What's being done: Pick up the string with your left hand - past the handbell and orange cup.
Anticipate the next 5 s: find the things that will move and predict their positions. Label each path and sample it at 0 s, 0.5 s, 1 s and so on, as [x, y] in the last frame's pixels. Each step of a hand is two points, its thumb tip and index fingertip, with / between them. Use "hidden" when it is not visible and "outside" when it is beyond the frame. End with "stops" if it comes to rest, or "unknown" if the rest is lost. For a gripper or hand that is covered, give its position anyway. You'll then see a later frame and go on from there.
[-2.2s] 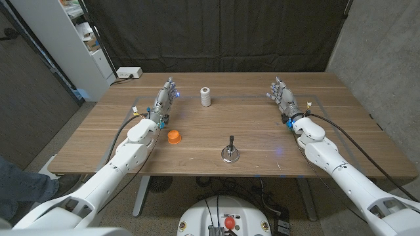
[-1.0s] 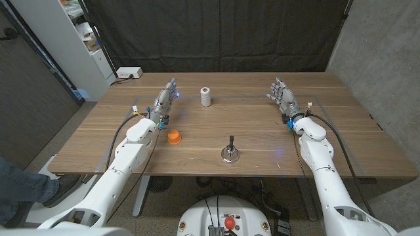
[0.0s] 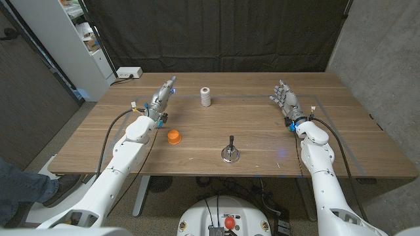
left hand: [175, 77]/[172, 81] [177, 76]/[171, 78] [180, 77]/[172, 77] [184, 79]/[175, 76] [190, 81]/[178, 76] [193, 83]/[181, 77] [196, 85]/[183, 78] [199, 86]/[186, 79] [202, 88]/[188, 80] [204, 90]/[191, 81] [207, 92]/[193, 81]
right hand: [281, 81]/[276, 87] [281, 80]/[276, 87] [282, 82]/[276, 88] [283, 82]/[278, 88] [285, 81]/[280, 87] [287, 79]/[281, 84] [287, 76]/[281, 81] stops

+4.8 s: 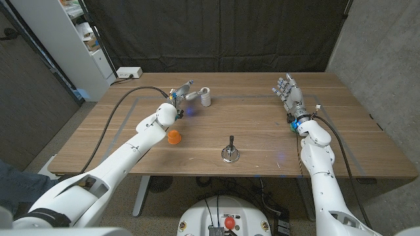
left hand: [206, 91]/[192, 81] [208, 93]/[195, 82] [209, 95]/[197, 84] [211, 97]/[198, 86] [213, 98]/[200, 87] [215, 98]/[203, 87] [216, 98]/[205, 88] [216, 98]/[206, 88] stops

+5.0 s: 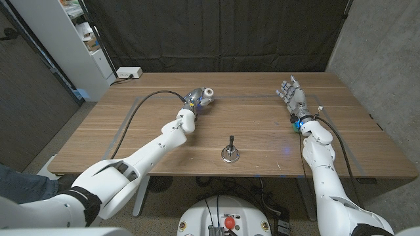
white spool of string: [207, 97] [206, 96] [206, 96] [204, 95] [203, 94] [201, 92] [200, 90] [199, 89] [198, 87] [197, 84] [196, 82]
left hand: [213, 100]/[208, 89] [212, 99]/[207, 89] [211, 98]/[206, 89] [210, 97]/[205, 88] [209, 96]/[203, 87] [207, 95]/[202, 85] [206, 93]/[200, 83] [206, 92]/[200, 82] [206, 90]/[199, 79] [205, 87]/[197, 76] [204, 85]/[196, 73]

